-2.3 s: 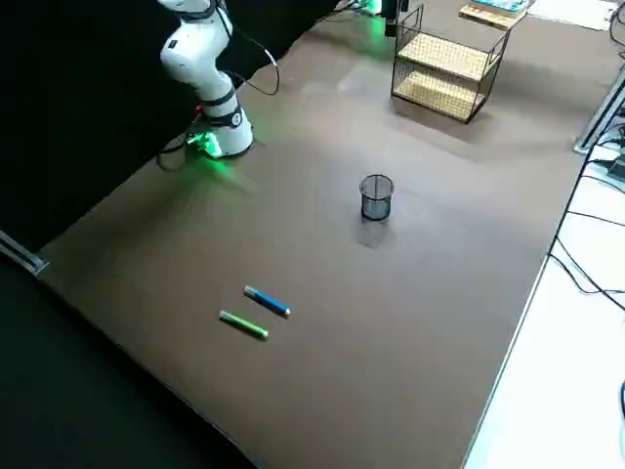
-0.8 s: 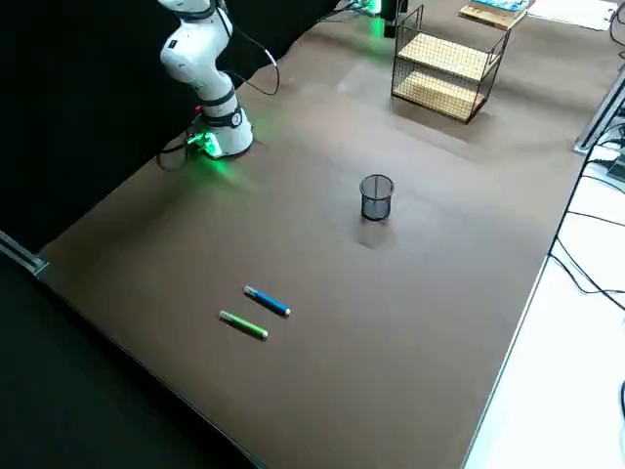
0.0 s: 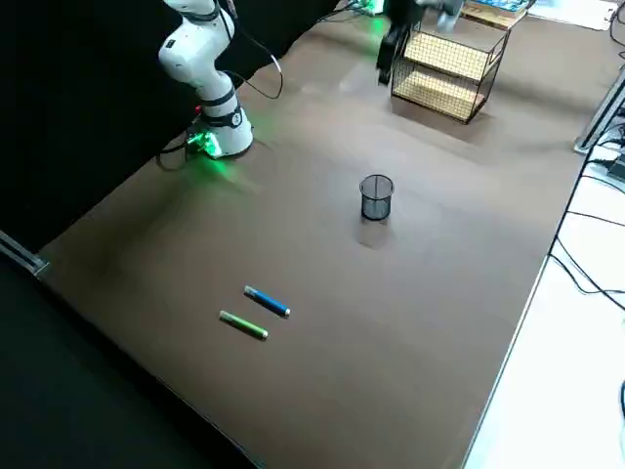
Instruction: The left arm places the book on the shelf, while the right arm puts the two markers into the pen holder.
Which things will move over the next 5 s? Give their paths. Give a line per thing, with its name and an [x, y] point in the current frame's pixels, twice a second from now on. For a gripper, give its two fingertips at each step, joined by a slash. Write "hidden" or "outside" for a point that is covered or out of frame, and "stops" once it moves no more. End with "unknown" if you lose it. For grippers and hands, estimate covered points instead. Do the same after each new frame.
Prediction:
blue marker: [267, 301] [267, 301] [267, 301] [267, 301] [267, 301] [267, 301] [267, 301] [270, 301] [274, 300] [300, 277] [326, 248]
robot's left gripper: outside outside outside outside/[510, 1] outside/[510, 2] outside/[508, 4] outside/[510, 0] outside outside outside outside/[511, 2]
robot's right gripper: [384, 83]/[397, 59] [351, 168]/[374, 142] [311, 253]/[337, 227] [292, 295]/[311, 278] [282, 304]/[296, 290] [276, 309]/[288, 296] [272, 312]/[283, 299] [275, 313]/[281, 305] [279, 313]/[282, 306] [330, 276]/[329, 269] [348, 243]/[345, 237]

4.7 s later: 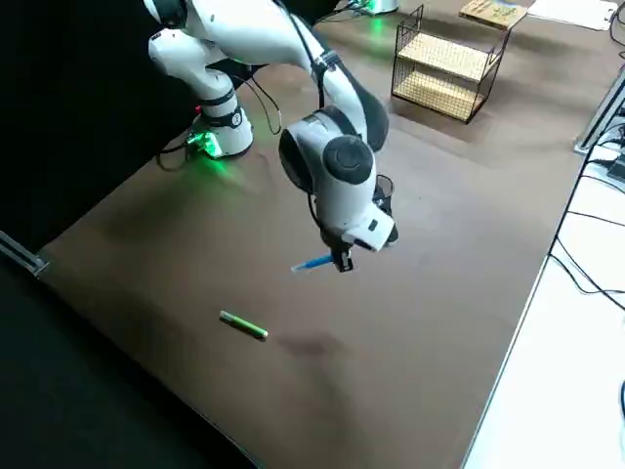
blue marker: [316, 262] [334, 236] hidden hidden hidden hidden hidden hidden hidden [381, 193] [381, 193]
blue patterned book: hidden [484, 11] [476, 20] [465, 31] [458, 38] [457, 43] [458, 47] stops
robot's left gripper: outside [507, 9]/[504, 16] [499, 15]/[496, 21] [484, 23]/[482, 29] [480, 29]/[478, 34] [479, 31]/[477, 37] [485, 21]/[477, 41] [486, 28]/[480, 49] [482, 37]/[478, 56] [490, 40]/[487, 57] [517, 28]/[517, 38]
robot's right gripper: [338, 261]/[336, 254] [354, 232]/[351, 225] [378, 201]/[374, 195] [398, 165]/[394, 159] [396, 163]/[392, 158] [394, 166]/[389, 162] [400, 175]/[381, 160] [398, 181]/[380, 156] [368, 219]/[353, 188] [311, 283]/[305, 245] [273, 331]/[285, 292]

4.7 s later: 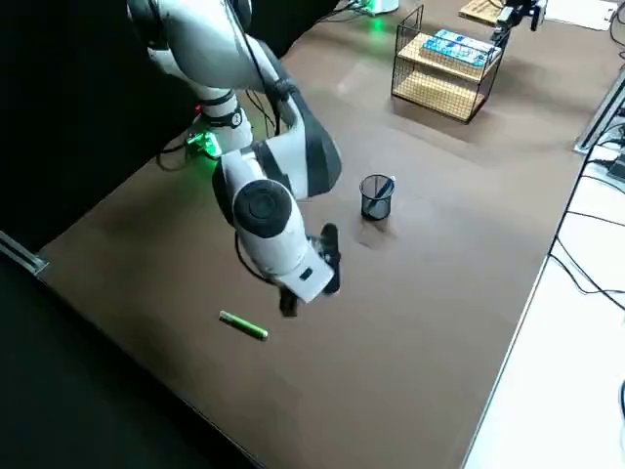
green marker: [243, 324] [243, 324] [243, 324] [243, 324] [243, 324] [275, 289] [307, 253] hidden hidden hidden [390, 173]
robot's left gripper: [496, 40]/[494, 56] [523, 16]/[526, 24] outside outside outside outside outside outside outside stops
robot's right gripper: [294, 305]/[294, 266] [262, 336]/[277, 300] [248, 343]/[263, 317] [240, 343]/[253, 323] [246, 337]/[249, 330] [278, 317]/[280, 310] [327, 248]/[325, 242] [359, 191]/[357, 184] [388, 150]/[385, 144] [396, 159]/[392, 155] [397, 171]/[392, 166]

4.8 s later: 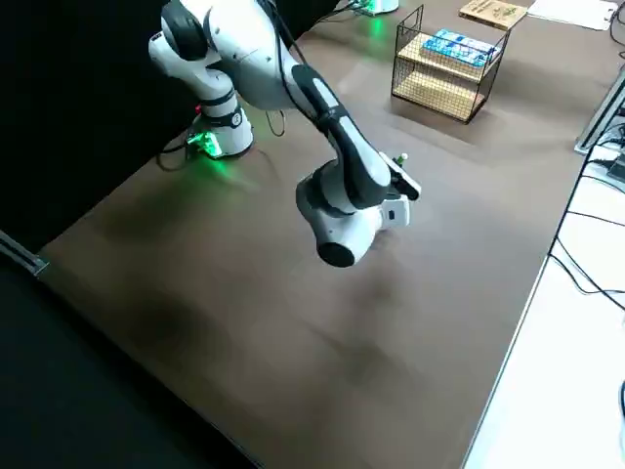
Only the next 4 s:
green marker: [390, 173] hidden hidden hidden hidden [373, 204] stops
robot's right gripper: [398, 167]/[393, 163] [395, 178]/[387, 172] [396, 194]/[373, 171] [398, 184]/[382, 151] [406, 156]/[401, 118] [405, 122]/[410, 84] [399, 69]/[412, 37] [383, 50]/[396, 23] [370, 53]/[383, 28]

